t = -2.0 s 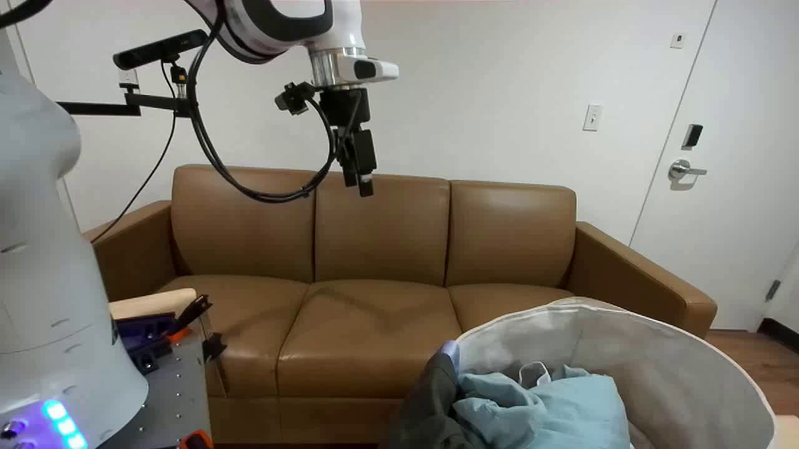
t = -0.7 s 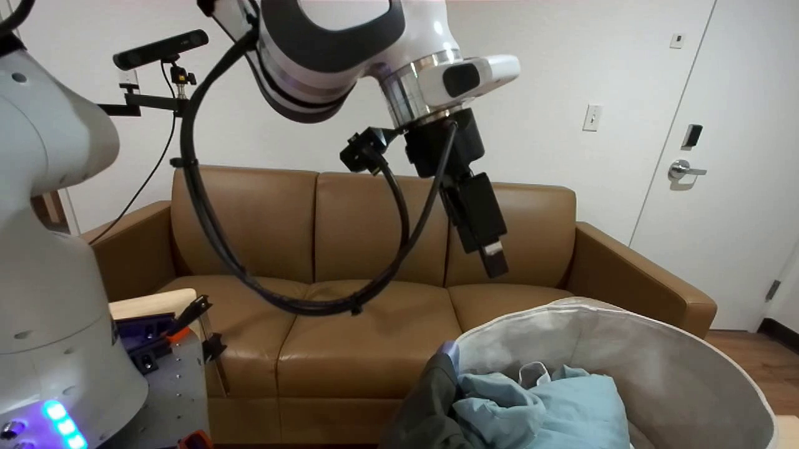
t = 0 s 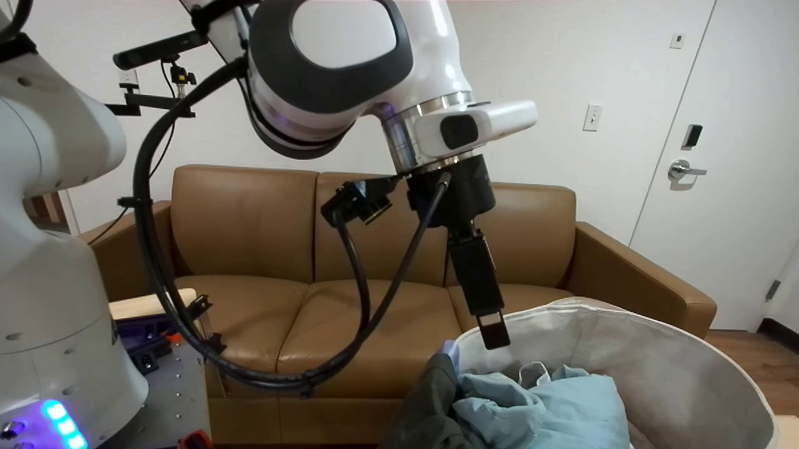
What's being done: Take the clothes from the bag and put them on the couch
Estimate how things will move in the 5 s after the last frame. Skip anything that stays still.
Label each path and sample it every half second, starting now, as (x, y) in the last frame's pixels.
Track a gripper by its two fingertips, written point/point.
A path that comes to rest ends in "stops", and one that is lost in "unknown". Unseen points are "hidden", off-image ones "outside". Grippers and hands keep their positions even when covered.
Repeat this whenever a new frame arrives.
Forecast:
gripper: (498, 344)/(487, 305) (482, 380)/(463, 333) (499, 420)/(471, 366) (528, 420)/(491, 369) outside/(486, 398) outside outside (577, 396)/(572, 391) (608, 350)/(588, 338) (605, 365)/(568, 338) (600, 429)/(551, 382)

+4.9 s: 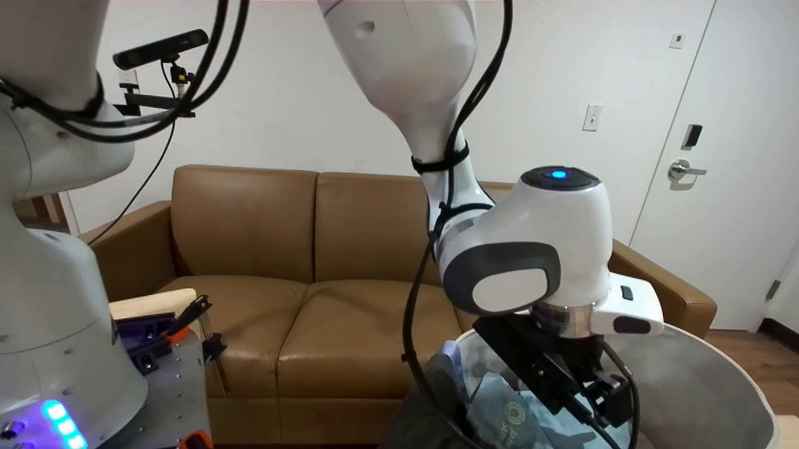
light blue garment: (549, 417) (552, 424) (556, 432) (574, 405) (582, 348) (584, 281) (542, 231) (496, 223) (461, 238) (427, 252) (418, 261)
gripper: (600, 424)/(551, 377) outside/(544, 417) outside/(567, 429) (608, 366)/(602, 362) (625, 267)/(619, 265) (631, 225)/(625, 224) (565, 160)/(561, 160) (520, 182)/(517, 181) (502, 198)/(499, 197) (446, 215)/(444, 214) (439, 219)/(437, 218)

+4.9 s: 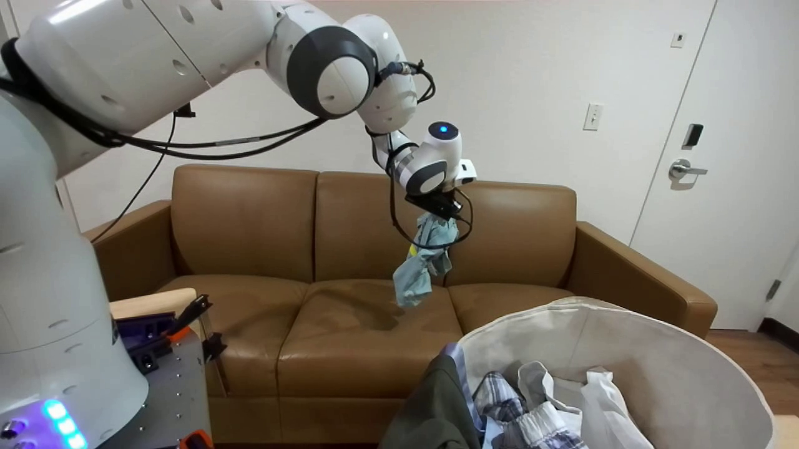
light blue garment: (424, 258) (379, 277) (357, 278) (343, 299) (325, 320) (327, 317) (324, 322) stops
gripper: (442, 217)/(440, 216) (394, 238)/(392, 236) (374, 239)/(371, 238) (349, 260)/(346, 259) (332, 281)/(329, 280) (334, 276)/(331, 275) (334, 271)/(328, 269) (350, 268)/(333, 261) (400, 245)/(376, 237) (431, 211)/(404, 205) (430, 211)/(404, 204)

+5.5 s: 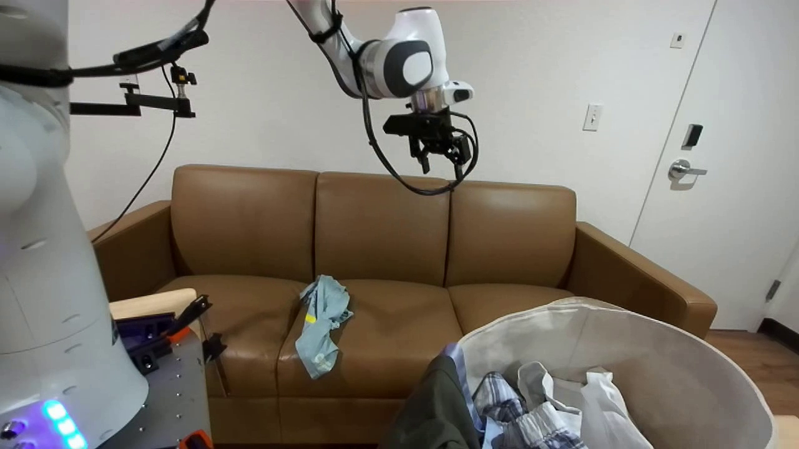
gripper: (457, 177)/(427, 172) (419, 156)/(388, 149) (437, 160)/(405, 157) (441, 186)/(415, 179) (414, 218)/(400, 201) (437, 226)/(423, 206) (473, 283)/(458, 249) (504, 326)/(483, 285) (554, 447)/(525, 384) (558, 427)/(529, 370) outside/(537, 404)

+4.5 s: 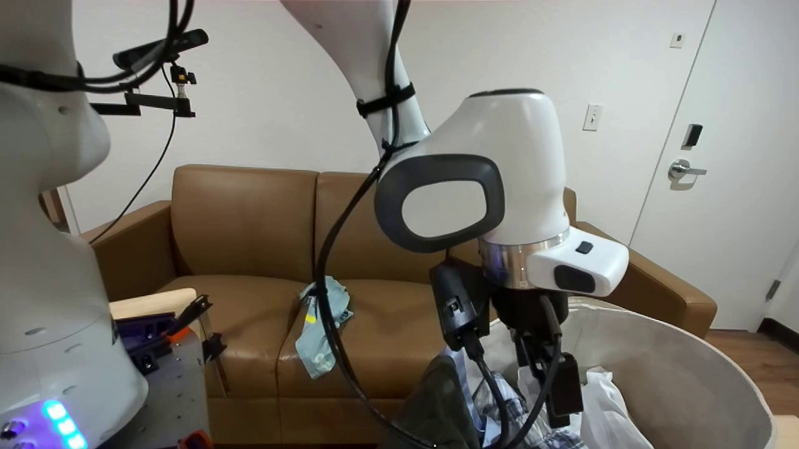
blue and white plaid shirt: (524, 422) (524, 424) (524, 429) (524, 433) (526, 433) (533, 424) (546, 414) (566, 387) (579, 366) (594, 340) (595, 307)
white garment: (589, 409) (589, 409) (593, 416) (594, 420) (595, 422) (600, 417) (603, 409) (623, 387) (659, 382) (680, 347) (679, 291)
beige fabric laundry bag: (609, 399) (609, 399) (610, 400) (613, 401) (614, 401) (614, 399) (617, 397) (613, 391) (600, 385) stops
gripper: (557, 423)/(528, 367) outside/(539, 410) outside/(555, 447) outside/(549, 438) outside (585, 439)/(576, 428) (591, 432)/(582, 422) (644, 325)/(633, 319) (628, 298)/(617, 294) (651, 224)/(639, 223) (645, 132)/(634, 136)

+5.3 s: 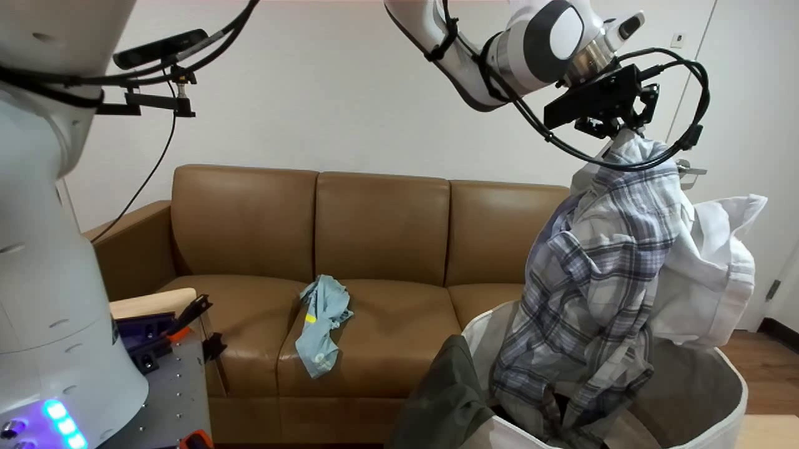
blue and white plaid shirt: (595, 289) (576, 259) (544, 229) (517, 209) (508, 206) (484, 213) (448, 219) (433, 227) (422, 246) (411, 259) (402, 269)
white garment: (678, 262) (615, 191) (532, 144) (481, 132) (468, 138) (439, 155) (405, 174) (398, 189) (388, 212) (379, 228) (371, 242)
gripper: (639, 142)/(629, 145) (592, 92)/(584, 96) (522, 54)/(516, 59) (486, 52)/(481, 57) (470, 61)/(465, 65) (449, 85)/(444, 88) (400, 113)/(396, 116) (403, 120)/(399, 122) (389, 150)/(385, 151) (375, 178)/(369, 178) (374, 189)/(369, 189)

